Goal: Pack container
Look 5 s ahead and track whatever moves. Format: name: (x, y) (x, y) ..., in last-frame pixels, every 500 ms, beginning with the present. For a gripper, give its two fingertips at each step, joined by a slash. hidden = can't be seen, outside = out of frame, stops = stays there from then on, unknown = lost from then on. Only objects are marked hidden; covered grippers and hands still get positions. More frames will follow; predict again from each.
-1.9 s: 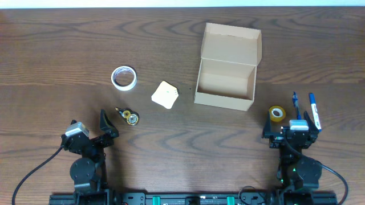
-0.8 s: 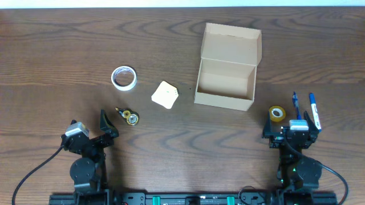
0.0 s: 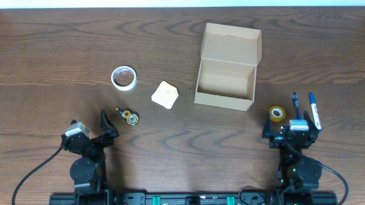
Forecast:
robot's left gripper: (75, 120)/(102, 111) (75, 120)/(102, 111) (75, 120)/(102, 111) (68, 119)/(96, 108) (70, 108)/(102, 104) (59, 122)/(97, 117) (59, 121)/(97, 116) (68, 121)/(105, 120) (67, 112)/(106, 115) (48, 60)/(94, 65) (47, 62)/(93, 66)
robot's right gripper: (270, 112)/(303, 112) (270, 112)/(303, 112) (270, 112)/(303, 112) (270, 112)/(303, 112) (270, 113)/(303, 112) (270, 112)/(303, 112) (262, 111)/(292, 104) (259, 116)/(291, 103) (272, 101)/(309, 93) (282, 96)/(323, 90) (275, 92)/(315, 81)

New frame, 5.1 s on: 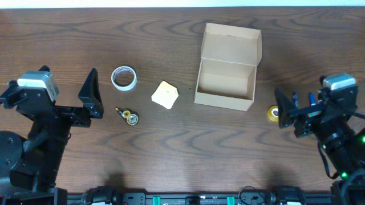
robot's left gripper: (49, 64)/(95, 68) (60, 76)/(103, 80) (65, 81)/(109, 89) (61, 63)/(107, 73) (63, 45)/(106, 55) (62, 37)/(104, 47) (62, 38)/(103, 47) (92, 42)/(125, 55) stops
robot's right gripper: (277, 88)/(318, 76) (274, 82)/(317, 64) (266, 84)/(307, 64) (269, 38)/(313, 27) (279, 25)/(327, 16) (296, 17)/(346, 15) (268, 32)/(310, 24) (274, 35)/(315, 27) (271, 50)/(305, 42) (274, 72)/(305, 65) (273, 97)/(303, 92)

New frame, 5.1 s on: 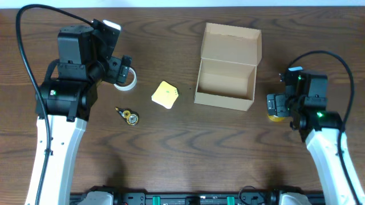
robot's left gripper: (91, 44)/(124, 56) (94, 45)/(127, 56) (94, 45)/(127, 56) (94, 44)/(127, 55) (94, 44)/(127, 54) (96, 44)/(129, 55) (96, 44)/(129, 55) (96, 43)/(129, 52) (97, 35)/(130, 45) (95, 25)/(130, 30) (94, 33)/(128, 36)
robot's right gripper: (271, 98)/(302, 94) (276, 101)/(308, 103) (276, 94)/(308, 91) (281, 68)/(316, 65) (264, 105)/(293, 108) (271, 116)/(299, 126) (268, 112)/(295, 121) (277, 79)/(307, 87) (294, 51)/(329, 53) (298, 53)/(337, 53) (299, 52)/(338, 52)

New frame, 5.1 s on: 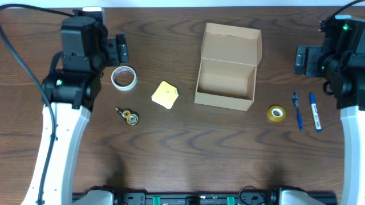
white tape roll: (124, 78) (124, 78) (124, 78) (124, 78) (124, 78) (124, 78) (122, 71) (120, 63) (119, 56) hidden hidden
robot's left gripper: (85, 39)/(119, 38) (96, 65)/(125, 61) (109, 71)/(133, 66) (118, 80)/(138, 78) (130, 75)/(147, 75) (128, 76)/(144, 75) (134, 81)/(138, 80) (135, 82)/(136, 82) (132, 53)/(133, 53) (181, 44)/(183, 44) (212, 63)/(213, 63)

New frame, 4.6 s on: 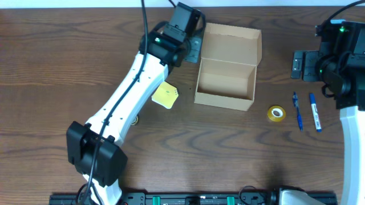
robot's left gripper: (188, 44)/(189, 44) (215, 67)/(216, 68) (230, 68)/(231, 68) (230, 81)/(231, 81) (225, 83)/(226, 83) (221, 79)/(222, 80) (221, 79)/(224, 81) (218, 71)/(224, 76) (199, 49)/(206, 53) (162, 47)/(168, 49) (164, 76)/(170, 78)

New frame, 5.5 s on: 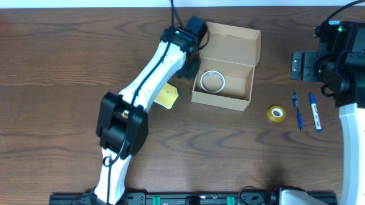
robot's left gripper: (182, 68)/(188, 70) (157, 17)/(180, 25) (141, 42)/(166, 48) (114, 64)/(147, 65) (129, 79)/(155, 80) (146, 88)/(170, 93) (153, 87)/(176, 96) (155, 77)/(176, 83) (157, 74)/(176, 77) (153, 79)/(171, 80) (158, 91)/(178, 94)
robot's right gripper: (294, 60)/(332, 59) (296, 59)/(334, 58) (297, 60)/(335, 60) (297, 61)/(335, 60) (292, 60)/(329, 59) (292, 60)/(329, 59) (292, 62)/(328, 61) (291, 63)/(328, 62) (291, 63)/(328, 62) (290, 68)/(327, 67) (290, 70)/(327, 69)

